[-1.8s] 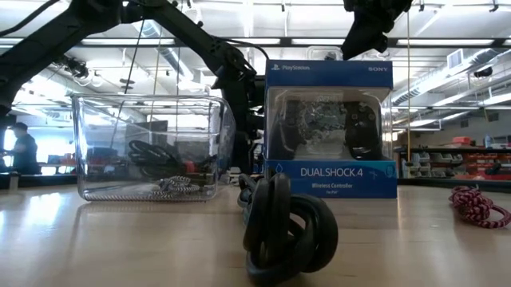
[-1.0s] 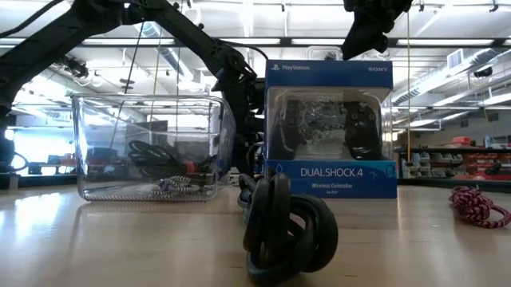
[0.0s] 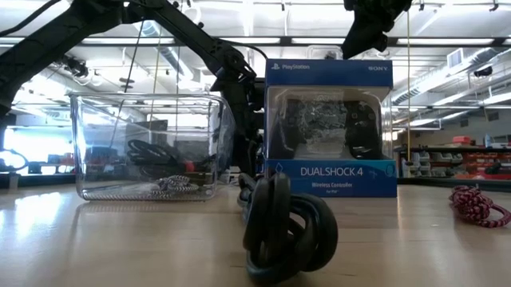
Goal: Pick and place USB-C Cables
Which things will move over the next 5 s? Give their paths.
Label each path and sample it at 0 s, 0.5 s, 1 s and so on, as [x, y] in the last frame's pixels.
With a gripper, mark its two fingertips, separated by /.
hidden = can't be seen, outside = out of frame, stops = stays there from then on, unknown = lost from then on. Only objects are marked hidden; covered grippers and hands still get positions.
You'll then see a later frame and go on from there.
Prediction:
clear plastic bin: [152, 147] [152, 147] [151, 147] [149, 147] [145, 146] [136, 145] [135, 145] [134, 144] [133, 147] stops
robot's left gripper: [256, 176]/[251, 177] [255, 176]/[249, 178] [254, 177]/[253, 177] [252, 176]/[252, 176] [267, 173]/[258, 177] [263, 175]/[255, 178] [248, 176]/[241, 179] [249, 176]/[242, 179] [233, 192]/[229, 193] stops

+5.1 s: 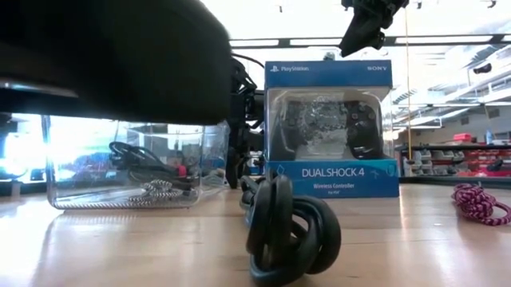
white coiled cable: [225, 180] [224, 180] [216, 161] [208, 124] [209, 67] [209, 44] [187, 99] [167, 143] [176, 167] stops
robot's left gripper: [230, 191]/[226, 192] [228, 191]/[226, 193] [217, 181]/[216, 181] [216, 158]/[215, 158] [207, 97]/[205, 96] [218, 34]/[214, 27] [172, 120]/[169, 117] [156, 142]/[149, 136] [175, 103]/[165, 91] [127, 37]/[98, 4] [145, 41]/[110, 15]
robot's right gripper: [341, 48]/[342, 55] [342, 49]/[343, 56] [344, 50]/[345, 56] [345, 50]/[345, 57] [345, 50]/[345, 57] [346, 47]/[346, 54] [350, 35]/[350, 44] [351, 32]/[351, 41] [358, 58]/[358, 65] [363, 57]/[361, 65] [398, 5]/[382, 22]

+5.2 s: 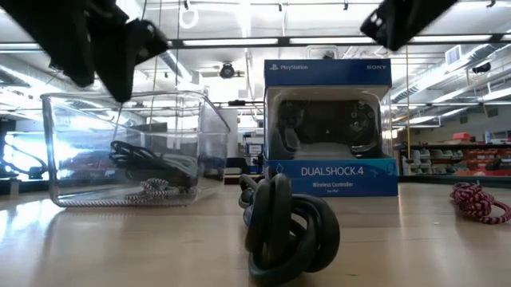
clear plastic bin: [136, 149] [143, 150] [150, 151] [157, 152] stops
blue game controller box: [331, 128] [327, 129] [324, 129] stops
white coiled cable: [176, 167] [182, 167] [187, 167] [192, 167] stops
pink braided cable: [481, 203] [481, 203] [481, 203] [481, 203] [481, 203] [481, 203] [478, 199] [459, 176] [440, 153] [327, 68] [244, 18]
robot's left gripper: [121, 94]/[83, 78] [142, 111]/[114, 102] [143, 81]/[110, 62] [128, 52]/[89, 26] [136, 17]/outside outside [197, 17]/outside [175, 63]/[174, 54] [165, 71]/[162, 63] [167, 37]/[157, 22] outside
robot's right gripper: [407, 36]/[389, 50] [424, 80]/[406, 91] [478, 79]/[452, 90] [475, 82]/[447, 91] [508, 172]/[459, 169] [487, 191]/[422, 181] [490, 194]/[431, 185] outside/[452, 211] [475, 208]/[470, 208] [297, 52]/[295, 52] [217, 14]/[217, 15]

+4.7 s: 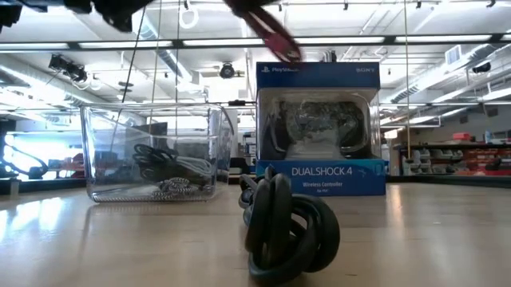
pink braided cable: [257, 18] [236, 18] [213, 25] [197, 47] [191, 66] [187, 83] [184, 100] [184, 117] [185, 134] [187, 151] [183, 166]
robot's left gripper: outside outside outside outside [186, 45]/[185, 47] [186, 77]/[185, 88] [183, 52]/[184, 67] [170, 51]/[171, 66] [164, 43]/[161, 57] [171, 66]/[163, 80] [166, 71]/[163, 86]
robot's right gripper: [238, 12]/[237, 13] [216, 15]/[217, 16] [204, 3]/[205, 8] [202, 2]/[207, 12] outside outside outside outside outside outside/[201, 3] [185, 27]/[192, 37]

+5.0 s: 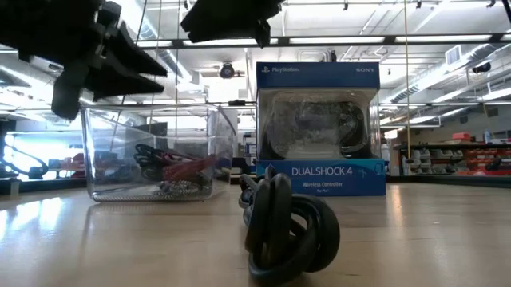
black coiled cable: [290, 226] [290, 226] [290, 226] [253, 216] [217, 207] [208, 73] [190, 14] [178, 4] [176, 12] [174, 21] [168, 41]
robot's left gripper: [166, 71]/[163, 86] outside outside outside outside outside outside/[156, 0] outside/[142, 5] outside outside [144, 19]/[146, 22]
robot's right gripper: [185, 27]/[192, 37] outside/[214, 10] [305, 106]/[272, 102] [285, 157]/[230, 133] [253, 215]/[216, 189] [220, 113]/[215, 109] [183, 17]/[182, 15] [177, 8]/[177, 6] [179, 17]/[180, 15] [180, 19]/[181, 17] [181, 12]/[182, 5]

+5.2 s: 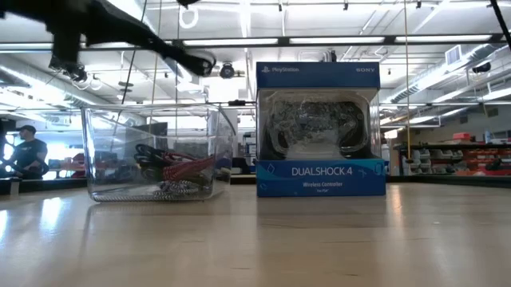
black coiled cable: [165, 49] [178, 88] [176, 124] [162, 152] stops
robot's left gripper: [148, 23]/[149, 26] [167, 68]/[167, 72] [172, 86]/[174, 89] [183, 69]/[185, 70] outside outside [197, 2]/[197, 2] [188, 22]/[188, 22] [159, 23]/[159, 22] [125, 19]/[125, 18] [139, 63]/[139, 63]
robot's right gripper: [184, 5]/outside outside outside outside outside outside outside [300, 9]/[300, 9] [347, 24]/[347, 24] [373, 53]/[373, 53] [379, 66]/[379, 67]

